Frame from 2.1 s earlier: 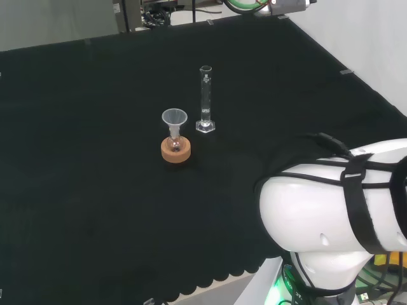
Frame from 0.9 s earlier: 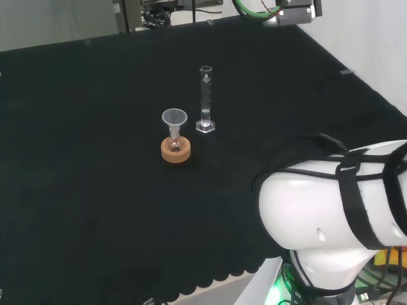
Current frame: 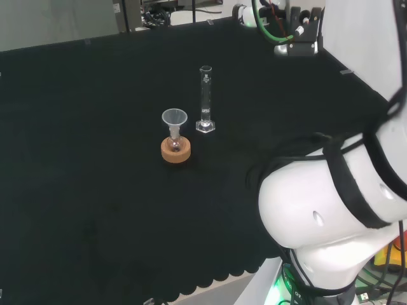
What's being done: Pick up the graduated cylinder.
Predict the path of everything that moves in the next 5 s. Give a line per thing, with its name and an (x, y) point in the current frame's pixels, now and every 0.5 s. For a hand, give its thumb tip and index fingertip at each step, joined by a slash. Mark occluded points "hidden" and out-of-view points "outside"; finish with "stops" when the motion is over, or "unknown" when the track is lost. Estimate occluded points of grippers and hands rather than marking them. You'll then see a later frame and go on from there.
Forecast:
five-fingered robot hand: (234, 11)/(245, 0) (232, 36)/(242, 15) (237, 43)/(247, 18) (244, 33)/(251, 6) (234, 61)/(238, 33) (226, 91)/(227, 66) (224, 98)/(224, 72) (216, 100)/(214, 73) (212, 101)/(209, 75) (207, 103)/(205, 76) (206, 102)/(203, 78)

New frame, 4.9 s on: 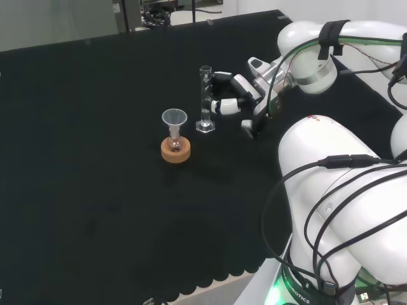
glass graduated cylinder: (205, 100) (205, 100) (205, 100) (205, 100) (205, 100) (205, 100) (205, 100) (205, 100) (205, 98) (210, 92) (214, 85)
five-fingered robot hand: (206, 102)/(203, 77) (204, 103)/(200, 80) (204, 104)/(200, 81) (204, 104)/(200, 81) (204, 105)/(200, 83) (203, 105)/(200, 84) (203, 106)/(199, 86) (202, 107)/(198, 87) (200, 105)/(200, 93) (204, 99)/(204, 87) (208, 92)/(207, 81)

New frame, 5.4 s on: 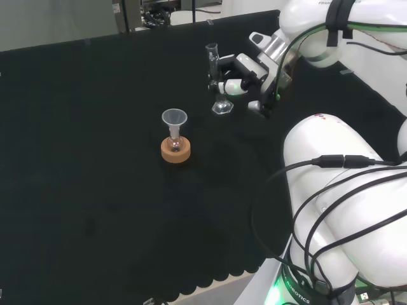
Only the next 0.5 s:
five-fingered robot hand: (212, 86)/(211, 76) (218, 92)/(216, 80)

